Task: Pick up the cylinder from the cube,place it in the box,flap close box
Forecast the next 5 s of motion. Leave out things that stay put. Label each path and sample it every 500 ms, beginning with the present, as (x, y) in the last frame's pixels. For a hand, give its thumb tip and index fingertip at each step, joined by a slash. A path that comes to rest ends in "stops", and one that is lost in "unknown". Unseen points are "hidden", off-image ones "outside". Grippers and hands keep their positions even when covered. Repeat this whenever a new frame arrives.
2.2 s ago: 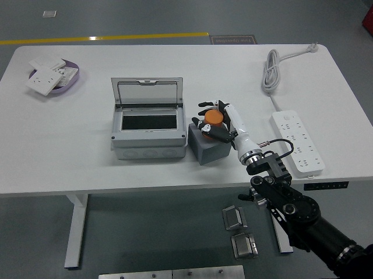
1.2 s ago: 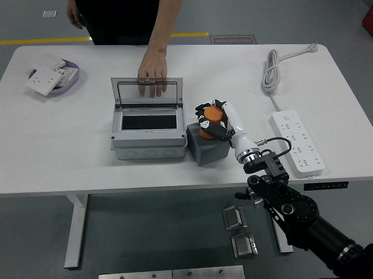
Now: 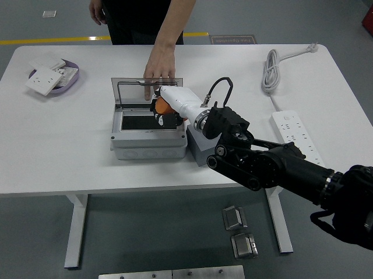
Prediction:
orange cylinder: (171, 109) (175, 104) (167, 108) (163, 114) (160, 121) (159, 122) (159, 123) hidden hidden hidden hidden
transparent hinged box lid: (147, 92) (147, 92) (147, 92) (147, 92) (147, 92) (147, 92) (147, 92) (147, 92) (147, 92) (147, 98) (147, 103)
white and black robot hand: (157, 116)/(152, 99) (163, 111)/(157, 99) (152, 113)/(146, 101) (150, 118)/(143, 104) (150, 124)/(142, 106) (138, 128)/(132, 104) (111, 112)/(106, 83) (140, 84)/(142, 60) (153, 98)/(156, 74) (136, 113)/(137, 89) (131, 123)/(129, 97)
human hand on the right: (145, 84)/(147, 99) (146, 84)/(148, 99) (147, 85)/(148, 99) (147, 85)/(148, 99) (147, 85)/(148, 99) (147, 85)/(148, 99) (144, 122)/(154, 133) (200, 101)/(207, 102) (147, 85)/(147, 100) stops
human hand on the left: (104, 21)/(100, 24) (104, 20)/(100, 24) (106, 19)/(102, 22) (106, 19)/(102, 23) (105, 20)/(101, 23) (105, 19)/(101, 23) (109, 9)/(107, 13) (110, 15)/(108, 19) (104, 17)/(99, 22) stops

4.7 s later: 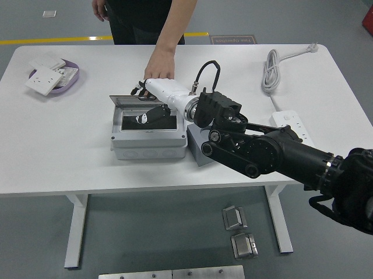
transparent hinged box lid: (147, 101) (147, 104) (147, 112) (147, 119) stops
white and black robot hand: (134, 120)/(131, 94) (129, 125)/(127, 99) (126, 132)/(125, 106) (132, 128)/(131, 103) (168, 104)/(171, 78) (235, 80)/(243, 57) (280, 83)/(291, 65) (291, 77)/(302, 55) (293, 74)/(309, 52) (302, 65)/(318, 49) (340, 51)/(350, 40)
human hand on the right: (145, 84)/(147, 99) (144, 85)/(146, 98) (144, 86)/(145, 97) (118, 76)/(123, 83) outside outside outside outside outside outside outside
human hand on the left: (106, 17)/(103, 21) (105, 19)/(101, 23) (101, 20)/(98, 24) (70, 14)/(68, 18) outside outside outside outside outside outside outside

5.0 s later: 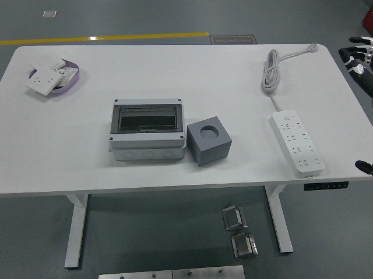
transparent hinged box lid: (147, 119) (147, 119) (147, 119) (147, 119) (147, 119) (147, 119) (147, 119) (147, 119) (146, 100) (146, 93) (146, 92)
white and black robot hand: (340, 51)/(350, 40) (358, 45)/(360, 41) (353, 44)/(355, 40) (335, 52)/(338, 49) (331, 56)/(334, 54) (328, 57)/(330, 54) (322, 55)/(325, 52) (316, 59)/(319, 57) (309, 65)/(316, 59) (311, 66)/(319, 59) (315, 66)/(321, 60)
human hand on the right: outside outside outside outside outside (14, 13)/(23, 16) (110, 84)/(113, 101) (143, 98)/(136, 133) (136, 87)/(141, 106) (138, 111)/(119, 119) (147, 124)/(122, 126)
human hand on the left: outside outside outside outside outside outside outside outside (82, 6)/(79, 12) (89, 3)/(86, 9) (98, 2)/(94, 5)

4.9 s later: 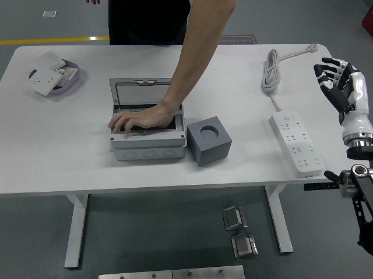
orange cylinder: hidden hidden (209, 121) (207, 113) stops
gray cube with round socket: (209, 141) (209, 141) (207, 137) (205, 129) stops
white and black robot hand: (315, 66)/(322, 59) (311, 67)/(318, 61) (305, 70)/(310, 64) (278, 78)/(283, 70) (236, 84)/(243, 72) (207, 88)/(216, 72) (193, 93)/(201, 75) (190, 103)/(197, 85) (188, 110)/(195, 93) (190, 109)/(196, 93) (197, 110)/(195, 97)
human hand on the right: (140, 126)/(109, 127) (177, 119)/(172, 119) (206, 111)/(217, 125) (180, 79)/(188, 92) outside outside outside outside outside (2, 10)/(6, 14) (94, 39)/(96, 43)
human hand on the left: (99, 1)/(95, 4) (92, 3)/(88, 8) (89, 4)/(86, 10) (73, 6)/(72, 12) outside outside outside outside outside outside outside

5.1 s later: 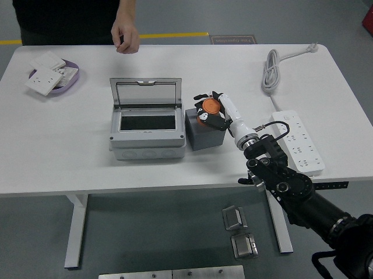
orange cylinder: (209, 111) (206, 108) (191, 95) (157, 100) (160, 110) (165, 112) (168, 114) (170, 116) (159, 121) (149, 124) (147, 123)
white and black robot hand: (198, 110)/(194, 98) (195, 107)/(190, 96) (177, 94)/(171, 84) (141, 106)/(133, 97) (141, 114)/(134, 107) (148, 117)/(142, 111) (153, 121)/(146, 114) (154, 123)/(146, 113) (151, 128)/(144, 110) (129, 129)/(123, 104) (118, 110)/(114, 83)
human hand on the right: (117, 46)/(118, 51) (136, 79)/(139, 89) (138, 83)/(142, 99) (138, 81)/(142, 100) (138, 80)/(142, 100) (138, 82)/(142, 100) stops
human hand on the left: outside (75, 14)/(72, 20) (86, 20)/(84, 25) (88, 29)/(83, 32) stops

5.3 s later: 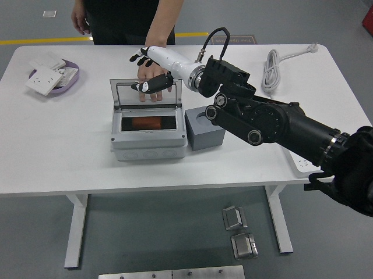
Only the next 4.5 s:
transparent hinged box lid: (146, 92) (146, 94) (146, 99) (146, 102) (147, 106) (148, 112) (149, 119) stops
white and black robot hand: (131, 87)/(130, 60) (142, 97)/(142, 72) (138, 111)/(136, 86) (142, 119)/(140, 94) (142, 126)/(138, 100) (153, 116)/(149, 90) (167, 103)/(165, 76) (208, 73)/(214, 43) (273, 62)/(287, 39) (296, 58)/(309, 42)
human hand on the left: (90, 31)/(83, 34) (90, 31)/(83, 34) (90, 31)/(83, 34) (90, 30)/(83, 33) (75, 18)/(74, 22) outside outside outside outside outside

